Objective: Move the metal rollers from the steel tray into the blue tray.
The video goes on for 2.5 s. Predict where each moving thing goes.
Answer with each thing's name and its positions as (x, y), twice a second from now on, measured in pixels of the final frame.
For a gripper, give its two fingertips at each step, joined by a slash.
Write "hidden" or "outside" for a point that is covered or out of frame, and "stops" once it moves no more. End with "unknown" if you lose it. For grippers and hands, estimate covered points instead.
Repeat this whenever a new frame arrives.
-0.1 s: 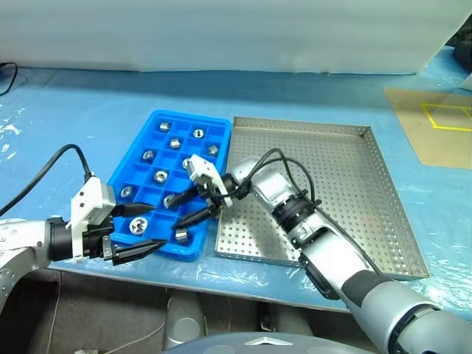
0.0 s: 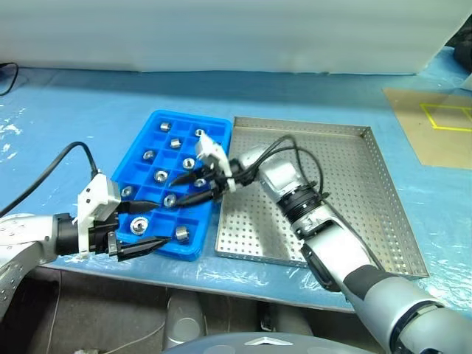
left gripper: (161, 205)/(172, 238) (187, 193)/(195, 223) (214, 181)/(218, 208) (214, 175)/(218, 201) (210, 175)/(215, 201) (208, 176)/(214, 202)
right gripper: (169, 185)/(170, 206) (220, 174)/(215, 191) (271, 164)/(260, 176) (271, 160)/(258, 173) (265, 159)/(253, 173) (263, 159)/(251, 173)

